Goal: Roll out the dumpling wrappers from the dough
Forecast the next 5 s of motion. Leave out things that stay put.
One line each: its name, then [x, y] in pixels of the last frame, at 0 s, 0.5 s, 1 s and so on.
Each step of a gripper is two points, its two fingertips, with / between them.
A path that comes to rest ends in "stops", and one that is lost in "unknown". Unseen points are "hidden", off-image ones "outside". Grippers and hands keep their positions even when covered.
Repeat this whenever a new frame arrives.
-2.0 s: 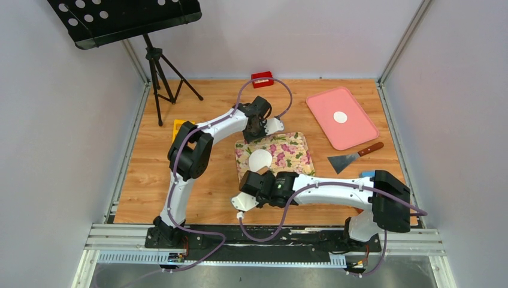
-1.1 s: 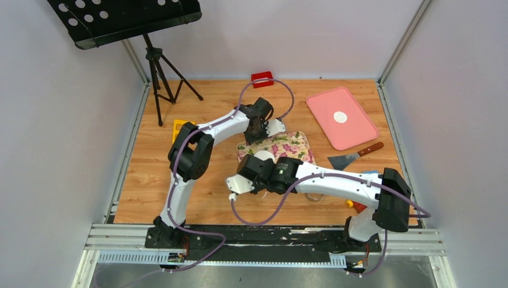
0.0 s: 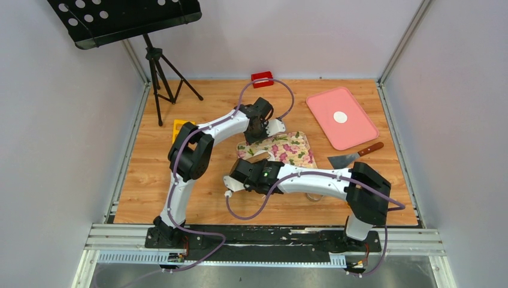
wooden dough roller: [254, 171] [259, 175] [264, 179] hidden hidden hidden hidden hidden [263, 154] [262, 156] [264, 159]
robot's left gripper: [252, 142]/[252, 142] [252, 142]/[252, 142] [252, 142]/[252, 142] [252, 142]/[252, 142] [252, 141]/[252, 142] [251, 128]/[255, 140] [245, 121]/[251, 134] [248, 128]/[253, 139] [249, 133]/[253, 141] [249, 131]/[254, 142] [253, 135]/[258, 145]
robot's right gripper: [266, 170]/[264, 164] [268, 175]/[265, 169] [272, 179]/[269, 173] [277, 184]/[275, 177] [298, 157]/[299, 150] [337, 153]/[340, 146] [293, 157]/[293, 150] [271, 152]/[270, 145] [267, 158]/[265, 152] stops

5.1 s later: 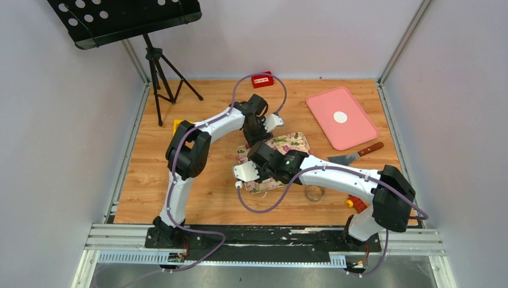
robot's right gripper: [270, 164]/[268, 157] [271, 169]/[269, 162] [270, 169]/[268, 163] [271, 171]/[269, 164] [271, 172]/[269, 166] [272, 174]/[270, 168] [275, 177]/[273, 170] [268, 153]/[266, 146] [270, 164]/[268, 157] stops

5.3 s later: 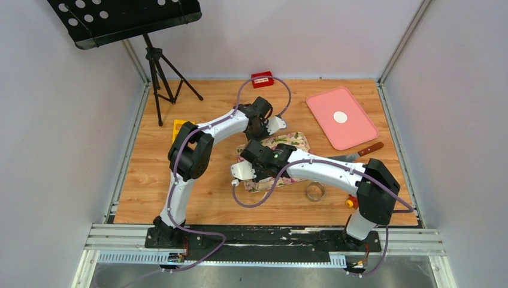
wooden dough roller: hidden hidden hidden hidden hidden hidden hidden hidden [272, 142] [274, 148] [277, 153]
robot's right gripper: [272, 168]/[270, 162] [272, 170]/[270, 164] [275, 174]/[273, 168] [277, 176]/[275, 170] [272, 163]/[270, 157] [271, 169]/[269, 162] [275, 175]/[273, 169] [279, 182]/[277, 175] [283, 147]/[285, 141] [284, 144]/[287, 142] [282, 151]/[286, 150]

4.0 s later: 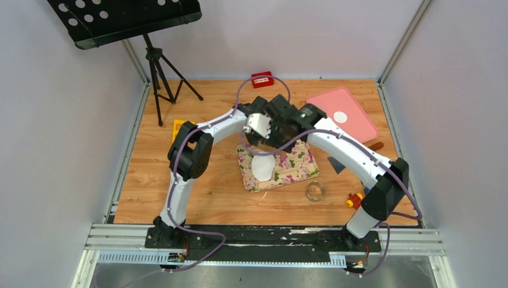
floral tray: [278, 162] [278, 162] [278, 162] [279, 161] [278, 161] [278, 161] [278, 161] [279, 161] [279, 155] [279, 148] [279, 146]
large white dough piece: [264, 166] [264, 166] [264, 166] [264, 165] [264, 165] [264, 165] [265, 165] [265, 165] [267, 160] [269, 156] [269, 154]
wooden dough roller: [271, 142] [274, 147] [277, 153] [279, 158] [275, 158] [274, 158] [276, 158] [273, 160] [279, 147] [282, 147] [281, 153]
robot's right gripper: [282, 149]/[284, 142] [284, 144]/[288, 141] [282, 150]/[286, 150] [278, 155]/[282, 155] [274, 157]/[278, 156] [273, 157]/[277, 156] [281, 155]/[285, 154] [274, 162]/[277, 160] [278, 149]/[282, 148] [283, 145]/[286, 145] [284, 152]/[288, 151]

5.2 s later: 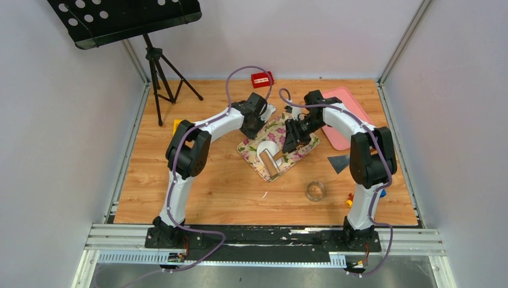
floral tray: [279, 146] [279, 146] [279, 146] [279, 146] [279, 146] [279, 146] [276, 147] [270, 149] stops
large white dough piece: [269, 154] [269, 154] [269, 154] [269, 154] [269, 154] [269, 154] [265, 154] [256, 154] stops
wooden dough roller: [281, 154] [282, 152] [282, 150] [284, 148] [294, 145] [302, 139] [315, 132] [334, 126] [324, 128] [322, 132] [322, 132]
robot's left gripper: [251, 137]/[251, 137] [251, 137]/[251, 137] [251, 137]/[251, 137] [251, 137]/[251, 137] [251, 137]/[251, 137] [251, 137]/[251, 137] [250, 135]/[250, 135] [246, 133]/[246, 133] [245, 129]/[246, 132] [241, 116]/[249, 133] [224, 113]/[234, 134]
robot's right gripper: [283, 152]/[287, 152] [277, 154]/[281, 154] [282, 148]/[286, 147] [287, 147]/[291, 147] [296, 145]/[300, 145] [302, 139]/[307, 139] [318, 123]/[324, 122] [333, 126]/[339, 125] [323, 125]/[329, 126] [334, 120]/[350, 119] [346, 147]/[363, 136]

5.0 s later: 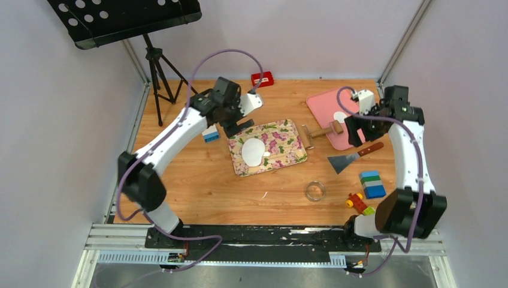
metal ring cutter: [315, 191] [315, 191] [315, 190] [314, 187] hidden [251, 150] [251, 150] [252, 150] [252, 155] stops
robot's left gripper: [227, 111]/[237, 131] [202, 162]/[209, 184] [204, 164]/[212, 186] [204, 162]/[213, 183] stops
robot's right gripper: [350, 141]/[368, 132] [315, 186]/[322, 171] [315, 187]/[318, 181] [306, 155]/[307, 155] [256, 142]/[257, 141] [255, 141]/[255, 141] [254, 142]/[255, 141] [256, 142]/[256, 142] [257, 148]/[257, 147] [257, 149]/[258, 148] [257, 150]/[261, 144]

